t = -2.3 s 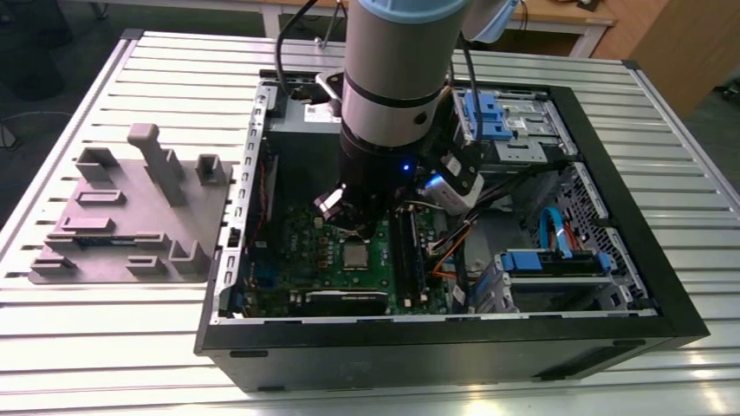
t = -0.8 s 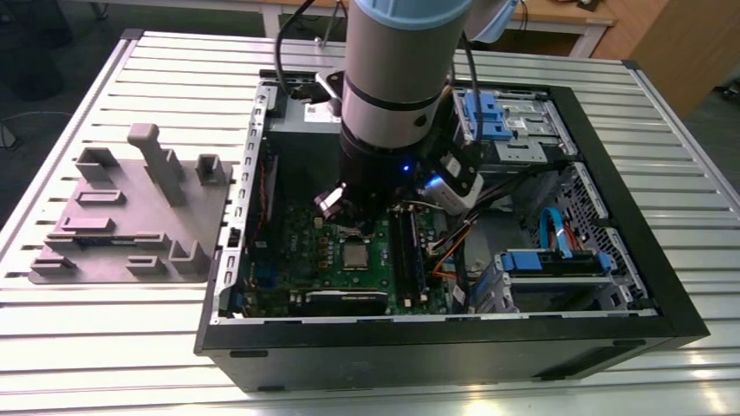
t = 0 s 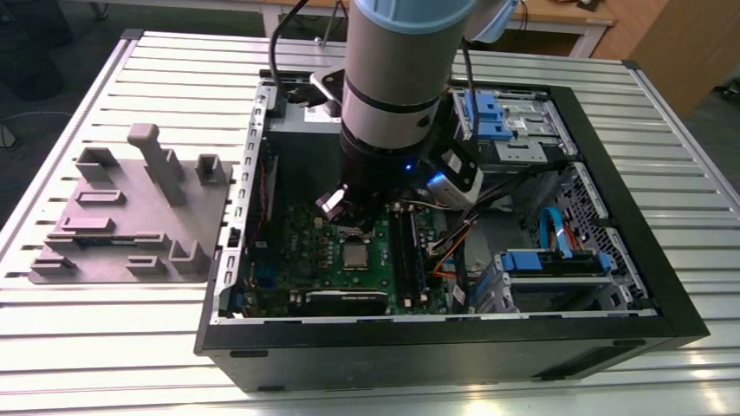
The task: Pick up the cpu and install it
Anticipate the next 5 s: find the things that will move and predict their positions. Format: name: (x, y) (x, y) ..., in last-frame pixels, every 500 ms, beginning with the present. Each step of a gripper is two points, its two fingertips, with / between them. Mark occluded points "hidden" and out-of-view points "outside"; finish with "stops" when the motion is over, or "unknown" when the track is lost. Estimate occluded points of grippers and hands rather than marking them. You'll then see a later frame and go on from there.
gripper: (369, 229)/(369, 229) (376, 229)/(375, 230) (384, 229)/(383, 229) (385, 229)/(385, 230) (385, 230)/(384, 230) (384, 223)/(384, 223) (384, 222)/(384, 223) (387, 222)/(386, 223) stops

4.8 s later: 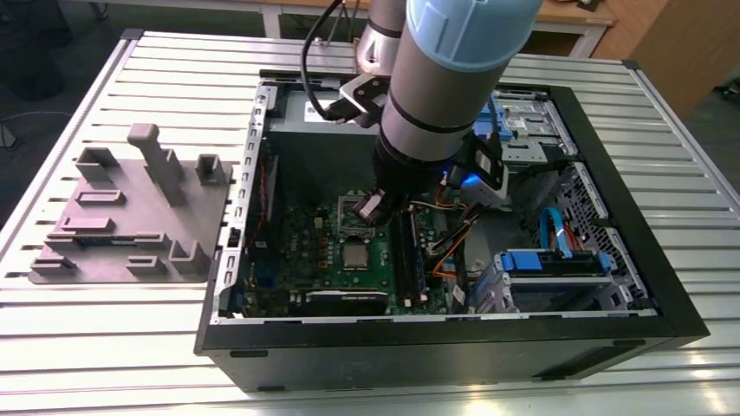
gripper: (392, 221)/(392, 221) (391, 222)/(391, 222) (392, 223)/(392, 223) (394, 221)/(394, 221) (394, 221)/(394, 221) (393, 221)/(393, 222) (393, 216)/(393, 217) (395, 211)/(394, 212) (395, 207)/(395, 208) stops

